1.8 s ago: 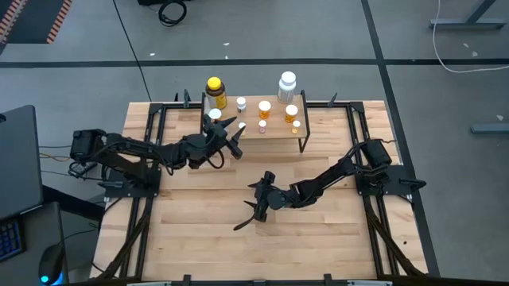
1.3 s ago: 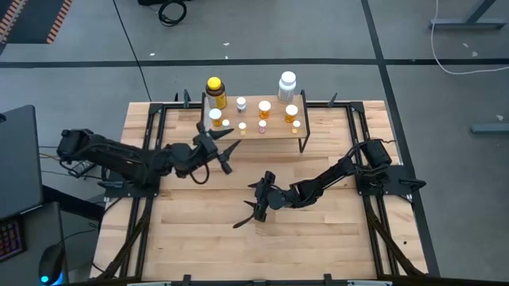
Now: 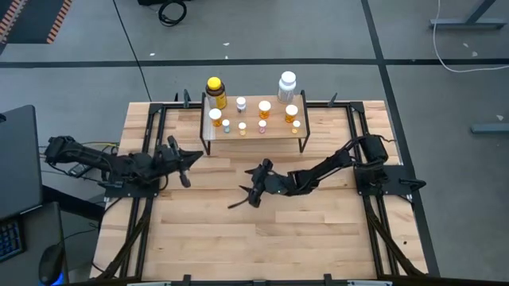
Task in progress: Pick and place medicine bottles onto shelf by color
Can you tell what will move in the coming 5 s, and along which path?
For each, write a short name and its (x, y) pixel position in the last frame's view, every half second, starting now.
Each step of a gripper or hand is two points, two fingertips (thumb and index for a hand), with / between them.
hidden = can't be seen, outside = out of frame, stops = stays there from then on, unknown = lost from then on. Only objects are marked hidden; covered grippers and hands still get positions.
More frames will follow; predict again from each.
robot's right gripper: (239, 186)/(245, 172) (240, 181)/(246, 169) (241, 179)/(247, 167) (242, 180)/(248, 167) (243, 180)/(249, 168) (241, 180)/(247, 167) (239, 182)/(244, 170) (245, 181)/(249, 169) (256, 176)/(259, 166) (275, 170)/(278, 160) (292, 167)/(294, 158)

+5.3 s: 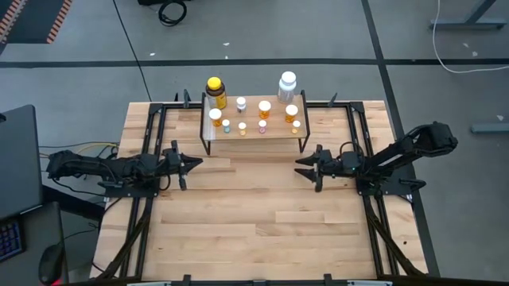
robot's left gripper: (202, 160)/(203, 161) (202, 160)/(203, 161) (202, 158)/(202, 159) (202, 159)/(202, 159) (202, 159)/(202, 160) (202, 159)/(202, 159) (202, 159)/(202, 159) (202, 159)/(202, 160) (202, 159)/(202, 160) (202, 158)/(202, 159) (202, 176)/(202, 176)
robot's right gripper: (294, 169)/(295, 161) (294, 168)/(294, 165) (297, 166)/(297, 166) (301, 163)/(301, 163) (302, 162)/(302, 162) (304, 162)/(304, 162) (304, 165)/(304, 165) (310, 163)/(310, 163) (311, 164)/(311, 164) stops

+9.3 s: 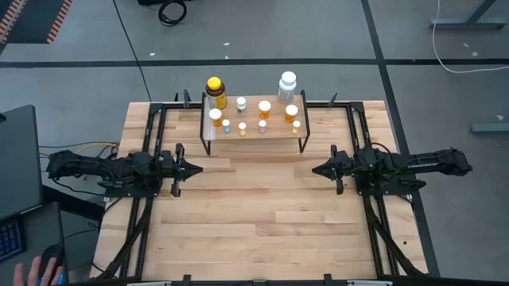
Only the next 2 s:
black computer mouse: (52, 265) (46, 267) (40, 269) (42, 270) (48, 269)
human hand: (19, 265)/(37, 258) (20, 264)/(37, 256) (22, 263)/(37, 254) (25, 261)/(37, 252) (29, 259)/(39, 252)

